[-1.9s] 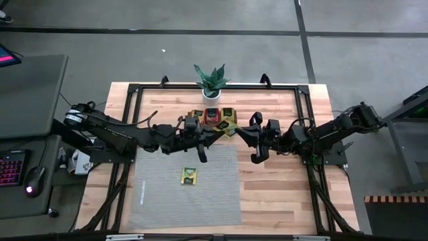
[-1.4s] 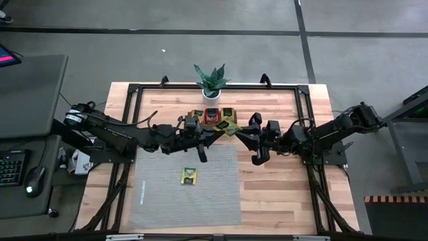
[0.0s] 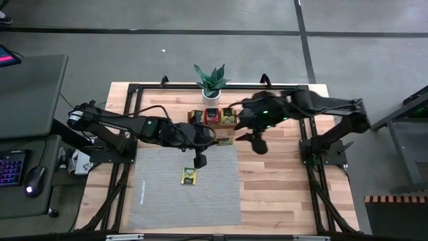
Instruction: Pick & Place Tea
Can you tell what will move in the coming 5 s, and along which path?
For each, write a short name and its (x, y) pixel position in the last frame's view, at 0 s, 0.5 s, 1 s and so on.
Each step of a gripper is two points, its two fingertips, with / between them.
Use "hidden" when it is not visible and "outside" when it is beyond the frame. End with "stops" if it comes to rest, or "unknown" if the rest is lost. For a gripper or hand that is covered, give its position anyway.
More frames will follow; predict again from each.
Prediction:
green tea bag: (223, 142) (223, 140) (223, 139) (222, 139) (223, 128) (226, 115) stops
robot's left gripper: (218, 142)/(218, 142) (215, 139)/(215, 139) (215, 139)/(215, 139) (215, 139)/(215, 140) (205, 122)/(211, 134) (176, 110)/(185, 120) (175, 128)/(183, 135) (181, 142)/(187, 148) (181, 147)/(186, 152) stops
robot's right gripper: (237, 140)/(236, 131) (224, 144)/(222, 135) (221, 139)/(221, 138) (220, 137)/(220, 137) (223, 130)/(223, 130) (224, 119)/(224, 119) (229, 113)/(229, 113) (226, 110)/(226, 110) (226, 112)/(226, 112) stops

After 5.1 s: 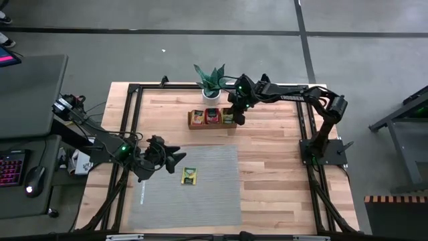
robot's left gripper: (181, 148)/(186, 153) (181, 149)/(186, 155) (181, 150)/(187, 156) (181, 152)/(186, 158) (181, 164)/(186, 170) (182, 175)/(190, 180) (179, 178)/(187, 181) (179, 178)/(186, 182) (179, 175)/(186, 180) (186, 178)/(186, 178) (187, 180)/(187, 180)
robot's right gripper: (227, 113)/(227, 113) (227, 115)/(227, 115) (227, 116)/(228, 112) (228, 113)/(229, 106) (223, 146)/(221, 138) (215, 161)/(215, 152) (203, 168)/(204, 161) (201, 171)/(202, 164) (200, 169)/(201, 162) stops

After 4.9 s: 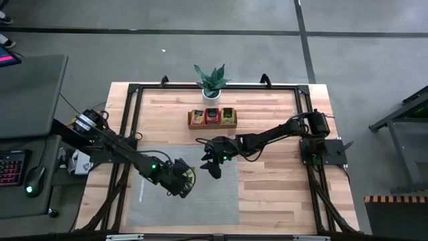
robot's right gripper: (200, 168)/(201, 161) (199, 168)/(201, 162) (201, 172)/(204, 167) (200, 173)/(203, 168) (199, 172)/(204, 166) (197, 179)/(202, 174) (198, 182)/(202, 176) (199, 177)/(200, 176) stops

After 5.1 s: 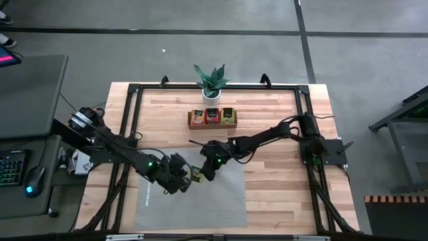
green tea bag: (196, 175) (201, 149) (214, 127) (237, 114) (243, 112) (241, 112) (223, 109) (221, 111) stops
robot's left gripper: (188, 173)/(188, 173) (187, 172)/(187, 172) (190, 168)/(190, 168) (204, 159)/(204, 159) (212, 137)/(212, 137) (215, 125)/(214, 132) (218, 120)/(217, 129) (217, 113)/(218, 123) (216, 111)/(217, 118) (217, 115)/(217, 115) (218, 116)/(218, 116)
robot's right gripper: (200, 173)/(200, 173) (204, 160)/(204, 160) (215, 128)/(215, 128) (244, 120)/(244, 120) (248, 117)/(248, 117) (246, 118)/(246, 118) (231, 114)/(231, 114) (228, 116)/(228, 116) (227, 118)/(227, 118) (226, 118)/(226, 118) (227, 121)/(228, 120)

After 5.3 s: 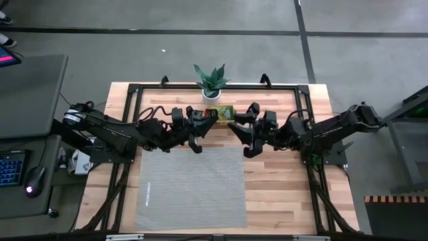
green tea bag: (220, 113) (230, 118) (229, 109) (230, 110) (229, 112) (229, 115) stops
robot's left gripper: (218, 116)/(218, 116) (225, 122)/(225, 122) (223, 107)/(223, 107) (227, 109)/(227, 109) (229, 108)/(229, 108) (229, 112)/(229, 112) (223, 112)/(223, 112) (227, 114)/(227, 114) (228, 117)/(228, 117) (228, 113)/(229, 120) (228, 105)/(230, 112)
robot's right gripper: (229, 125)/(229, 117) (259, 113)/(262, 101) (264, 141)/(265, 131) (269, 153)/(270, 144) (270, 151)/(271, 142) (270, 149)/(272, 140) (269, 148)/(272, 139) (269, 148)/(272, 139) (269, 147)/(272, 138) (269, 147)/(271, 138) (279, 130)/(281, 121)

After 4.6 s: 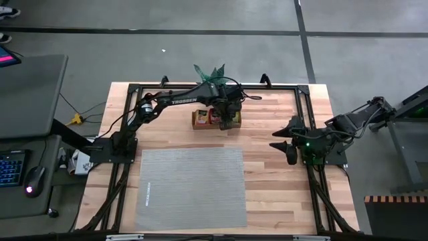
robot's left gripper: (229, 112)/(230, 120) (229, 104)/(230, 108) (220, 99)/(220, 99) (186, 105)/(186, 105) (173, 113)/(173, 113) (174, 121)/(174, 121) (174, 120)/(174, 120) (174, 121)/(174, 121) (174, 126)/(174, 126) (174, 136)/(174, 136) (174, 136)/(174, 136)
robot's right gripper: (269, 146)/(271, 137) (284, 125)/(286, 117) (304, 107)/(305, 104) (298, 103)/(298, 103) (285, 105)/(285, 104) (273, 113)/(273, 113) (271, 116)/(271, 116) (267, 124)/(267, 124) stops

